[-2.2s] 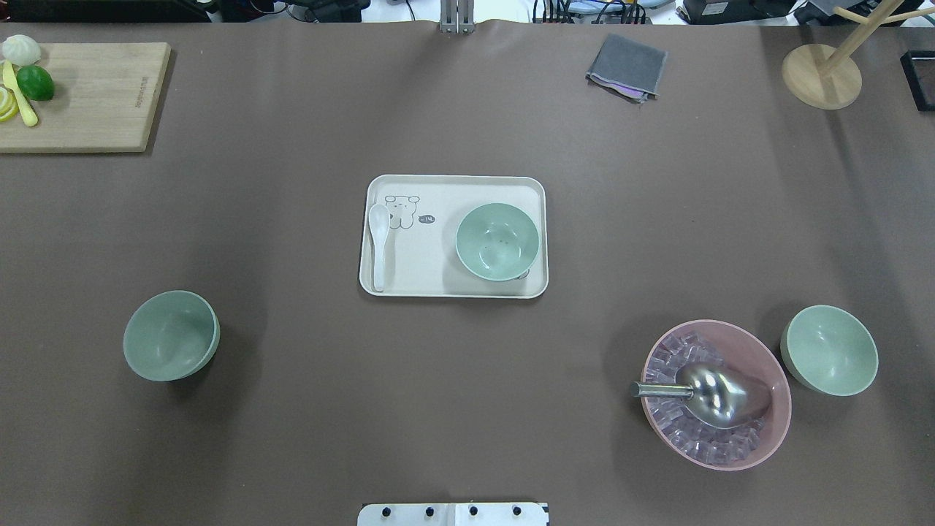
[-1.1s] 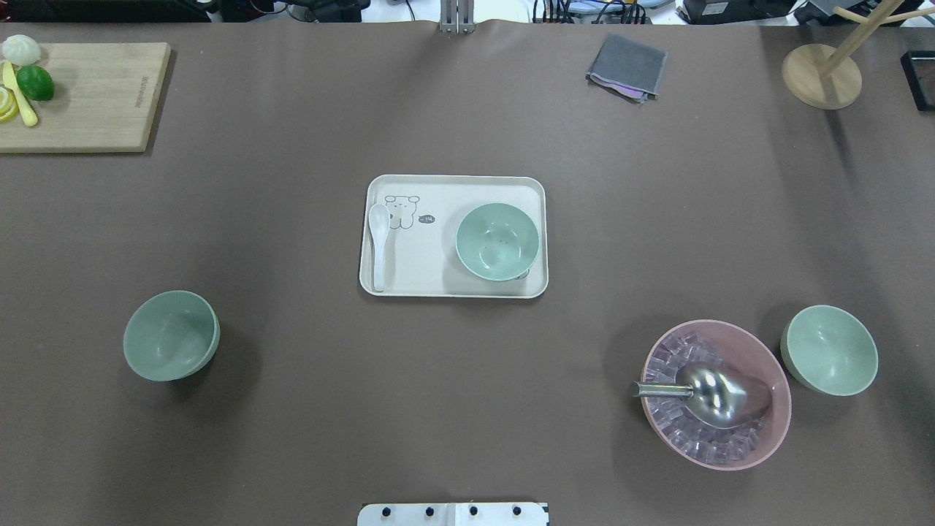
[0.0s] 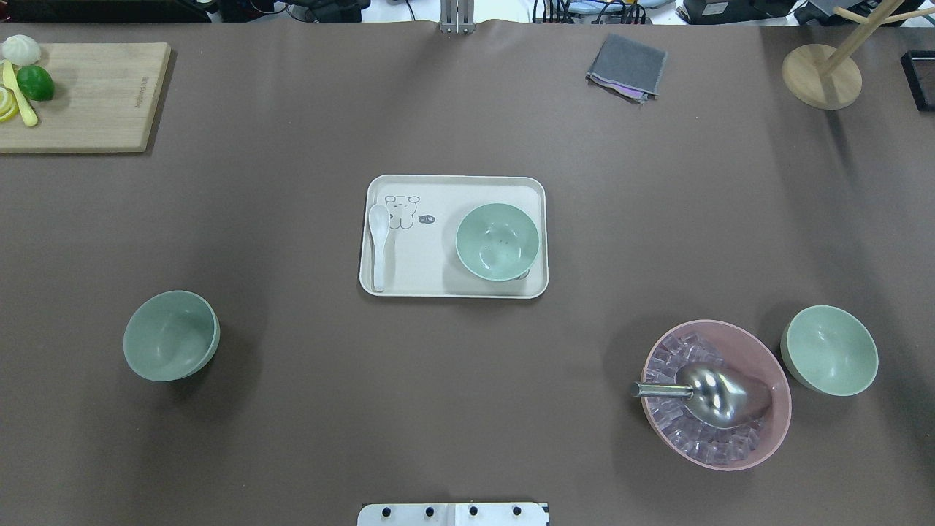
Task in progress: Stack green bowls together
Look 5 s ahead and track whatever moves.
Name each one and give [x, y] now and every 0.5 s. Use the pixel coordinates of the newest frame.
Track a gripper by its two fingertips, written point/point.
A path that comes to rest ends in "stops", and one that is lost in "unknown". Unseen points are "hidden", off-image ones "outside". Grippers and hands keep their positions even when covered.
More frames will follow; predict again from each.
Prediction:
green bowl: [172, 336] [172, 336] [172, 336] [172, 336] [172, 336] [175, 335] [185, 330] [265, 292] [339, 257] [400, 232] [476, 206]
robot's left gripper: outside outside outside/[49, 265] [74, 312]/[125, 318] [114, 326]/[146, 331] [132, 329]/[134, 330] [142, 324]/[144, 324] [202, 292]/[204, 292] [303, 261]/[305, 261] [389, 228]/[390, 228] [438, 228]/[440, 227]
robot's right gripper: outside outside outside outside outside outside stops

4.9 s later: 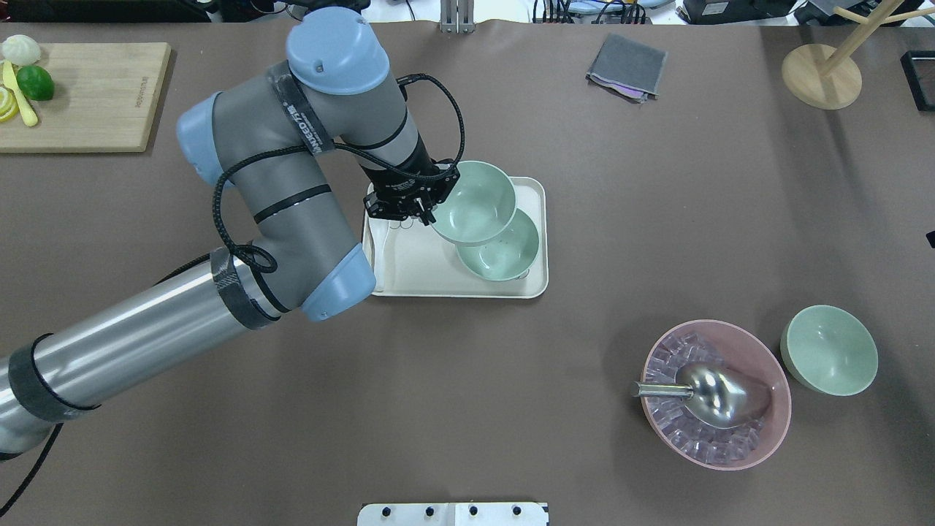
green bowl: [472, 203] [489, 215] [504, 227] [504, 232] [501, 234] stops
robot's left gripper: [428, 220]/[430, 220] [451, 245]/[453, 244] [465, 244]/[466, 243] [463, 249]/[465, 248] [462, 249]/[464, 248] [462, 249]/[463, 248] [461, 250]/[463, 250] [462, 252]/[464, 251] [453, 254]/[480, 241] [365, 260]/[421, 241] [201, 237]/[260, 234]
robot's right gripper: [934, 241]/outside [933, 240]/outside [932, 239]/outside [931, 238]/outside [931, 238]/outside [932, 238]/outside [931, 238]/outside [931, 238]/outside [931, 237]/outside [925, 241]/outside [913, 259]/outside

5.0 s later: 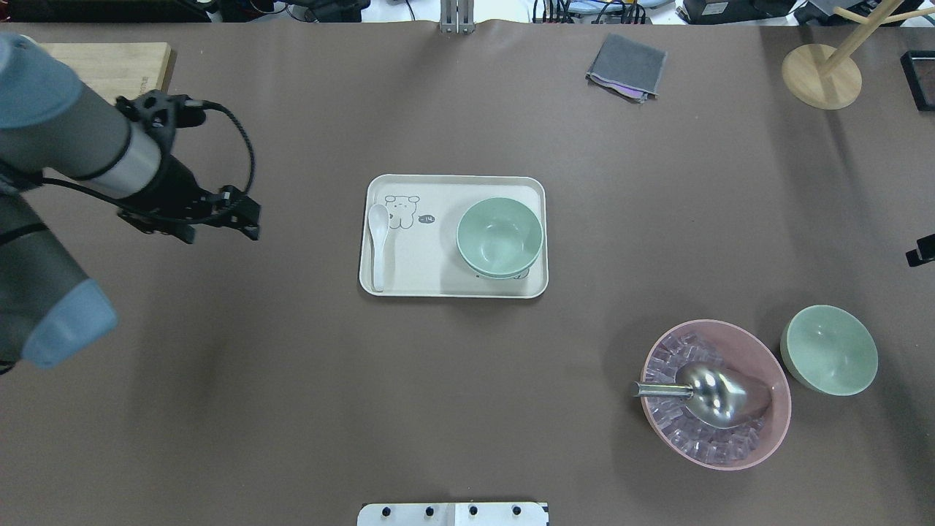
green bowl: [830, 351] [830, 351] [830, 351] [830, 351] [832, 352] [828, 344] [774, 269] [721, 193] [676, 147] [640, 144] [573, 160]
robot's left gripper: [198, 237]/[257, 233] [22, 197]/[77, 213] outside/[7, 221] outside/[5, 221] outside/[5, 221] outside/[5, 221] outside/[5, 221] outside/[2, 223] outside outside outside
robot's right gripper: [912, 260]/outside [903, 299]/outside [869, 316]/[922, 317] [861, 339]/[905, 337] [866, 349]/[883, 347] [869, 347]/[872, 347] [846, 290]/[849, 290] [769, 180]/[772, 180] [712, 150]/[715, 151] [688, 153]/[692, 153] [622, 171]/[625, 172]

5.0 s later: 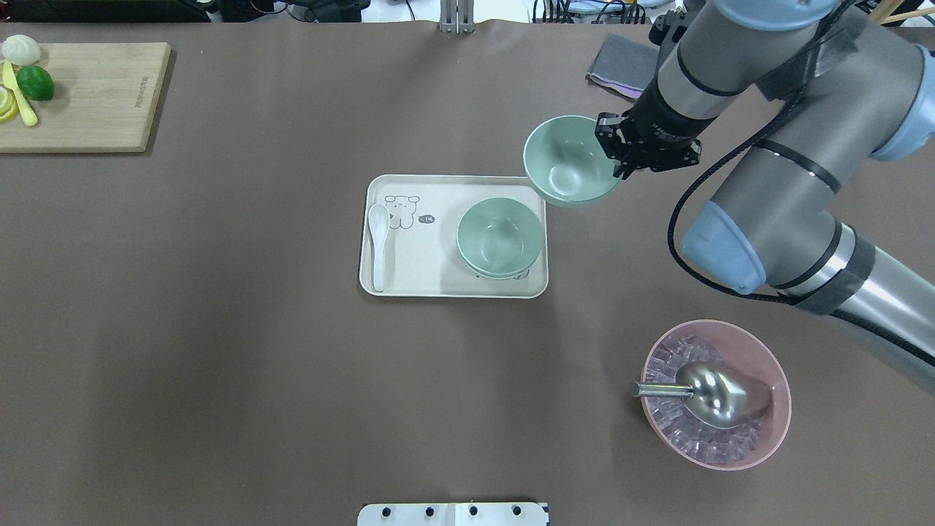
green bowl: [571, 161] [515, 198] [496, 225] [494, 229] stops
robot's right gripper: [620, 172]/[623, 173] [558, 214]/[561, 215] [542, 239]/[545, 240] [536, 240]/[538, 241] [537, 239]/[539, 240] [539, 240]/[541, 241] [538, 242]/[541, 243] [536, 244]/[539, 245] [535, 245]/[537, 246] [531, 246]/[534, 247] [522, 235]/[550, 243]

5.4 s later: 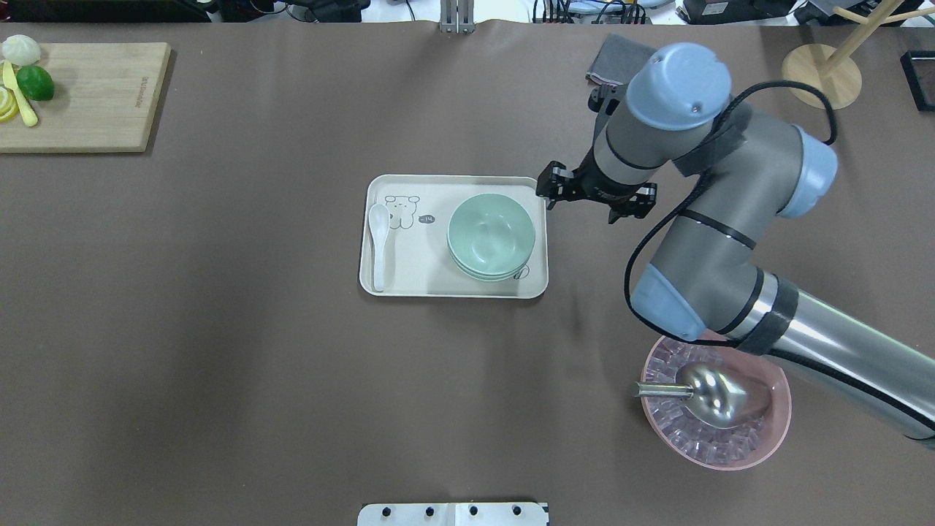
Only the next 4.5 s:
robot's right gripper: [555, 204]/[610, 216] [695, 169]/[755, 168] [887, 182]/outside outside outside outside stops

